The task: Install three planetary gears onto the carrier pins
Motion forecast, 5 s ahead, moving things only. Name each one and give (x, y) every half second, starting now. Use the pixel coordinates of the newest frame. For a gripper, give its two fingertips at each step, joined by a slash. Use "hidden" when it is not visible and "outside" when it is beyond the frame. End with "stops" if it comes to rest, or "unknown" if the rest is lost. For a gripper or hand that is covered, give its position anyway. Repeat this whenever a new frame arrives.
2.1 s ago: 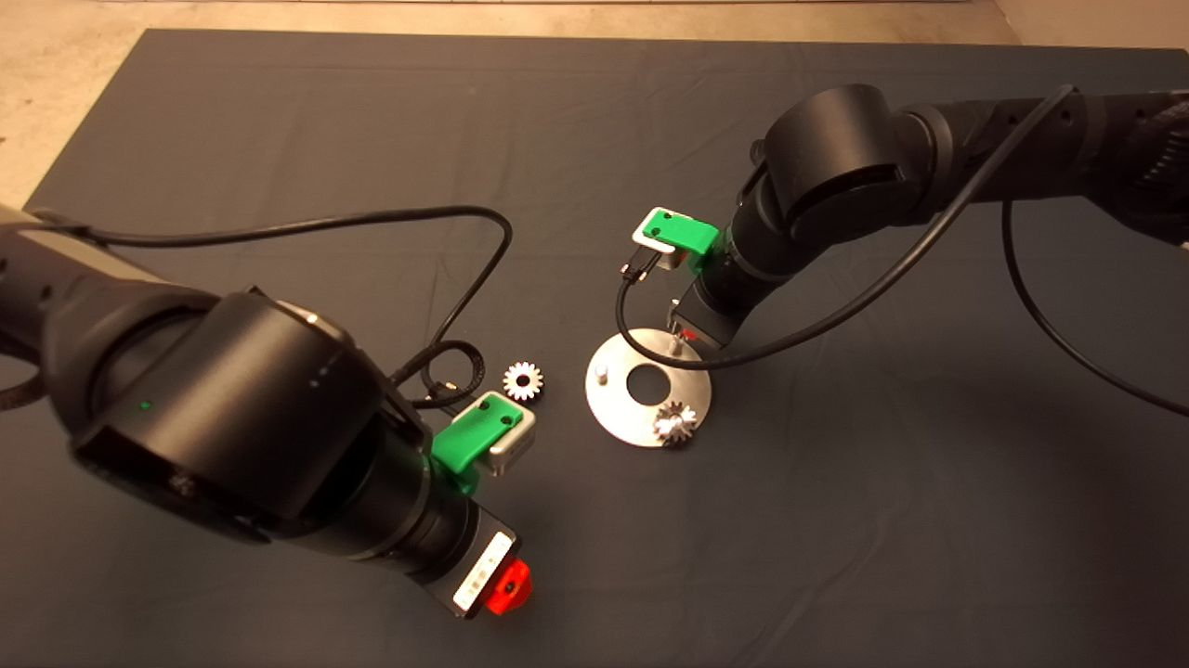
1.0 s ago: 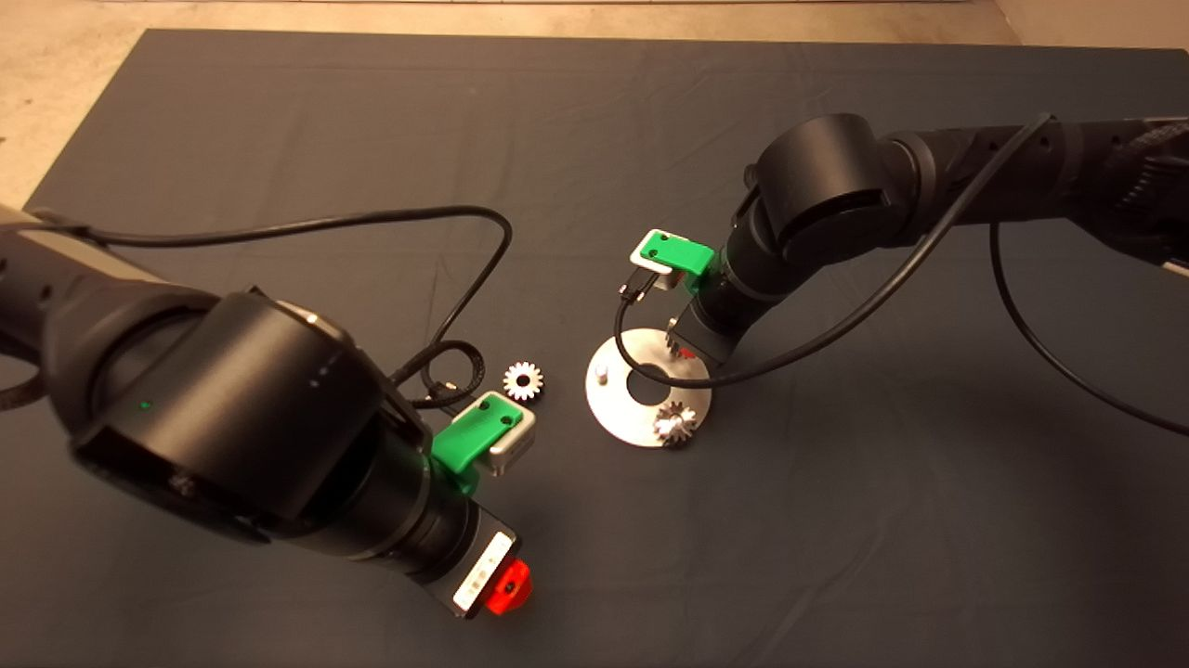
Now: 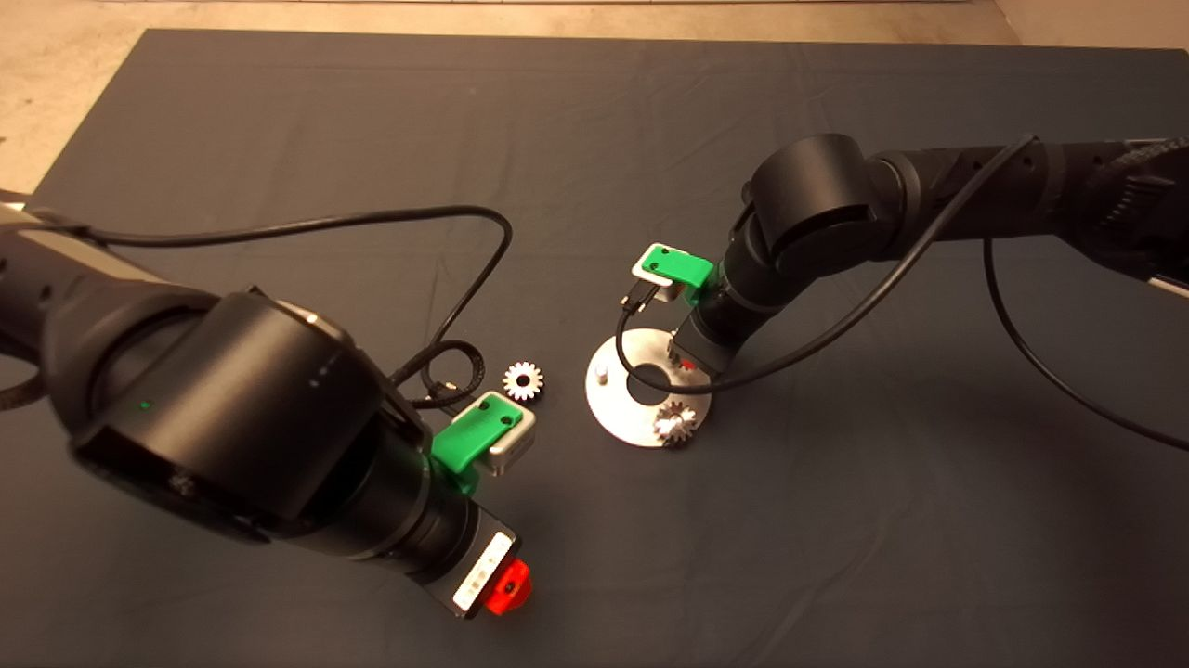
robot's right gripper: (689, 356)/(702, 338) (681, 345)/(695, 328) stops

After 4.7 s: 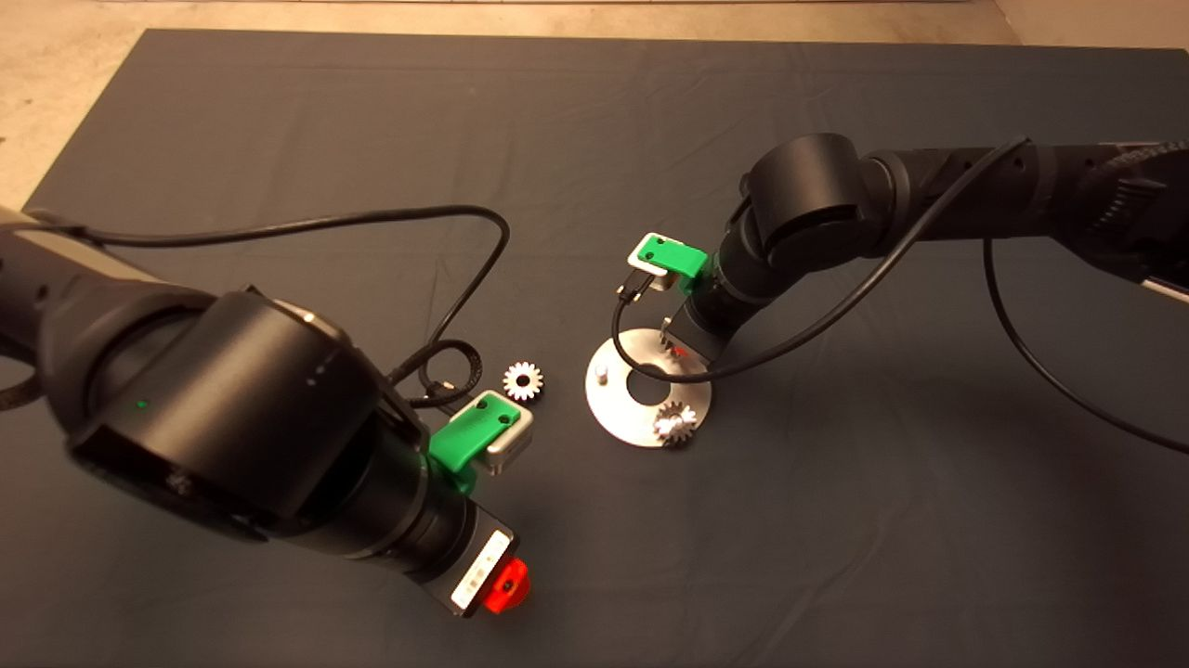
robot's left gripper: (426, 526)/(514, 588) (422, 525)/(511, 586) (420, 524)/(509, 585) (420, 524)/(509, 585) (420, 524)/(509, 585) (420, 524)/(509, 585) (420, 524)/(509, 585) (419, 524)/(508, 584) (419, 524)/(508, 584) (419, 524)/(508, 584) (437, 489)/(519, 550)
robot's right gripper: (681, 343)/(694, 325) (684, 340)/(696, 322) (685, 343)/(698, 325) (685, 348)/(697, 330) (685, 350)/(697, 332) (685, 351)/(698, 332) (685, 351)/(698, 332) (682, 355)/(700, 329) (679, 360)/(703, 324) (688, 362)/(717, 317) (752, 389)/(781, 340)

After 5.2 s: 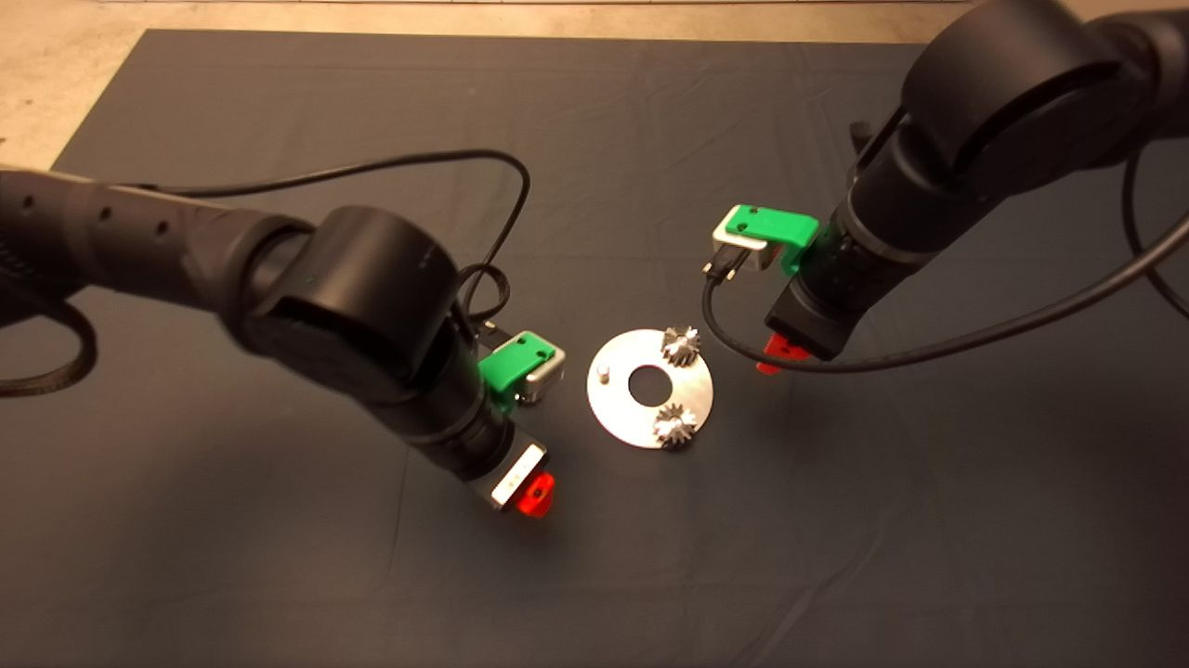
robot's left gripper: (457, 455)/(535, 511) (498, 382)/(561, 431) (499, 361)/(554, 411) (495, 358)/(547, 406) (486, 361)/(538, 409) (486, 367)/(538, 415) (488, 366)/(537, 410) (490, 368)/(534, 407) (493, 370)/(534, 405) (503, 370)/(543, 403) (507, 372)/(542, 401)

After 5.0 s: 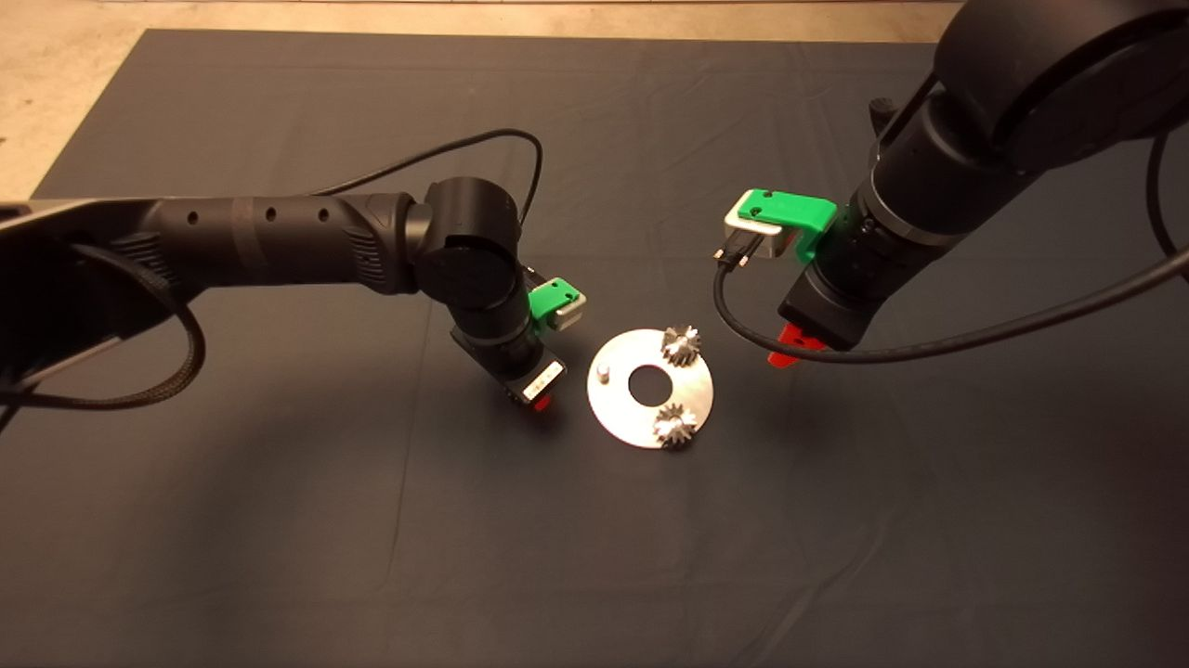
robot's left gripper: (507, 372)/(542, 401) (514, 386)/(543, 410) (515, 387)/(541, 408) (517, 387)/(538, 404) (518, 388)/(537, 403) (521, 322)/(538, 337) (556, 334)/(573, 350) (581, 341)/(597, 358) (585, 342)/(601, 359) (590, 380)/(605, 396) (598, 381)/(613, 398)
robot's right gripper: (779, 358)/(812, 308) (779, 358)/(812, 308) (779, 359)/(812, 308) (780, 361)/(812, 310) (780, 361)/(812, 310) (781, 359)/(813, 308) (810, 419)/(833, 356) (846, 508)/(861, 430) (840, 546)/(855, 463) (838, 577)/(850, 490) (839, 582)/(851, 494)

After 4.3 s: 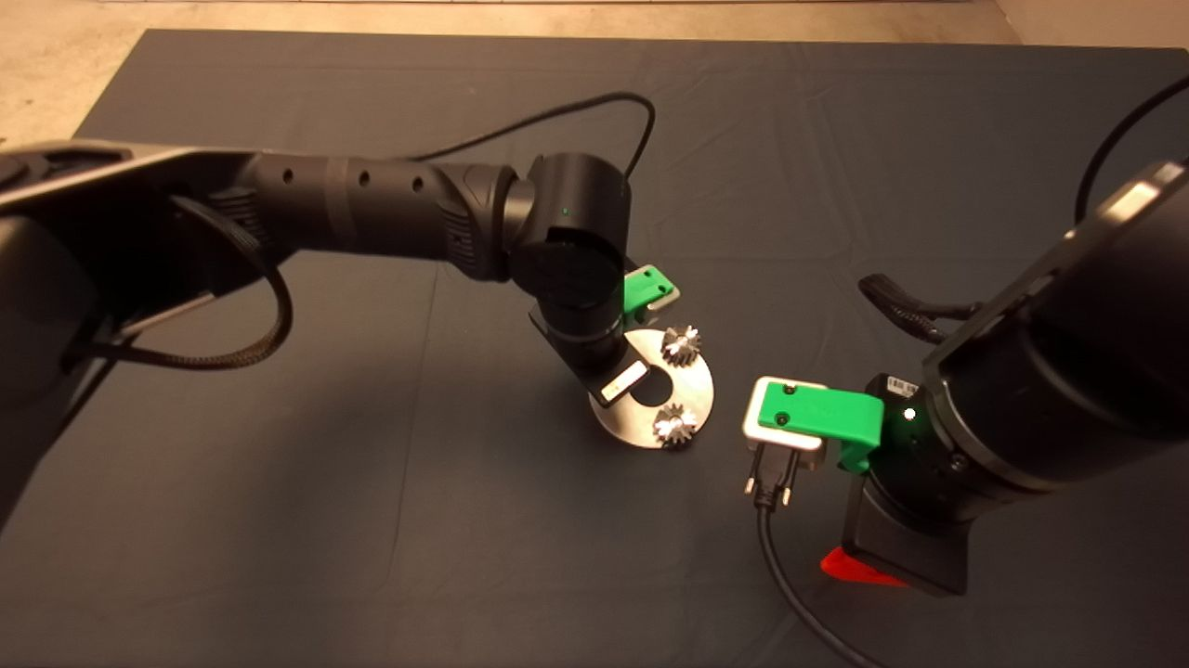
robot's left gripper: (588, 365)/(604, 382) (598, 381)/(613, 398) (598, 379)/(614, 396) (598, 368)/(613, 384) (592, 323)/(607, 340) (591, 316)/(606, 333) (590, 328)/(605, 345) (589, 331)/(604, 348) (587, 338)/(602, 355) (589, 347)/(605, 363) (593, 360)/(608, 376)

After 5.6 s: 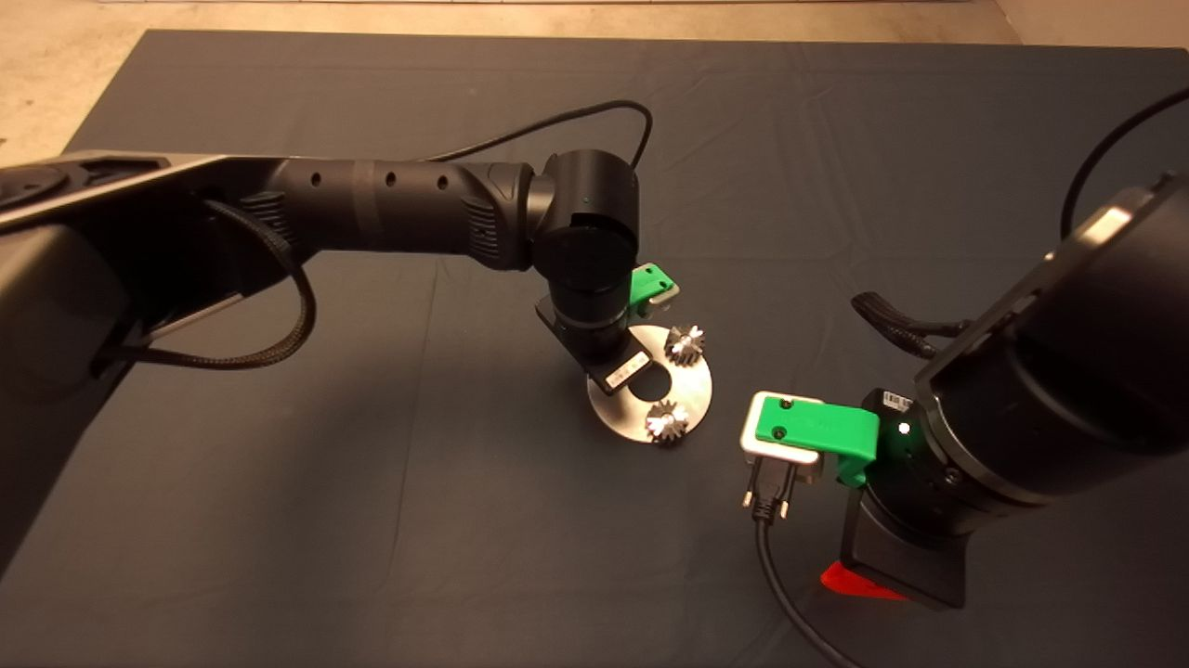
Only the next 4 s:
robot's left gripper: (590, 362)/(605, 378) (591, 358)/(606, 374) (590, 357)/(605, 372) (590, 357)/(605, 372) (584, 352)/(605, 373) (581, 349)/(605, 373) (574, 365)/(604, 396) (520, 411)/(553, 445) (511, 488)/(557, 522)
robot's right gripper: (835, 578)/(849, 492) (835, 579)/(848, 492) (836, 578)/(849, 492) (836, 578)/(849, 492) (836, 578)/(849, 492) (836, 578)/(849, 492) (836, 578)/(849, 492) (826, 584)/(846, 499) (811, 632)/(831, 546)

